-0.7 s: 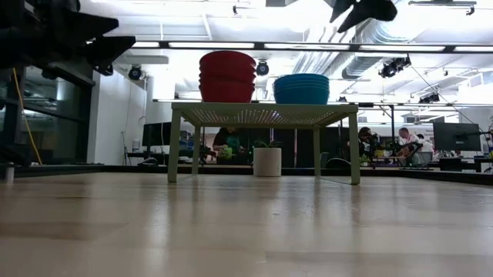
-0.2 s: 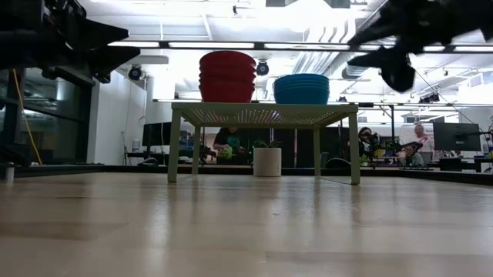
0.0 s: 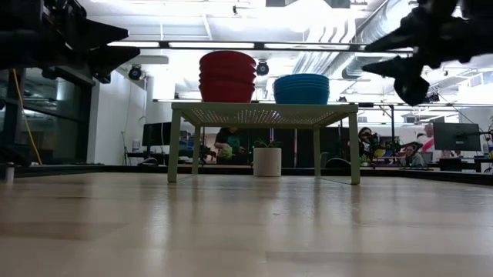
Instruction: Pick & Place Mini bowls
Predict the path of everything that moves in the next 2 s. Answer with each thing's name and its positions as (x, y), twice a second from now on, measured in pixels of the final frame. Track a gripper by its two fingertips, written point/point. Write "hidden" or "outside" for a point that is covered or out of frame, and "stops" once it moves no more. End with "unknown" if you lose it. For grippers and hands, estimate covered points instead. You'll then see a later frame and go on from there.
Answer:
robot's left gripper: (139, 56)/(128, 40) (137, 61)/(123, 45) (134, 86)/(119, 73) (130, 100)/(115, 90) (130, 100)/(115, 89)
robot's right gripper: (362, 50)/(360, 66) (384, 52)/(379, 69) (382, 59)/(378, 75) stops

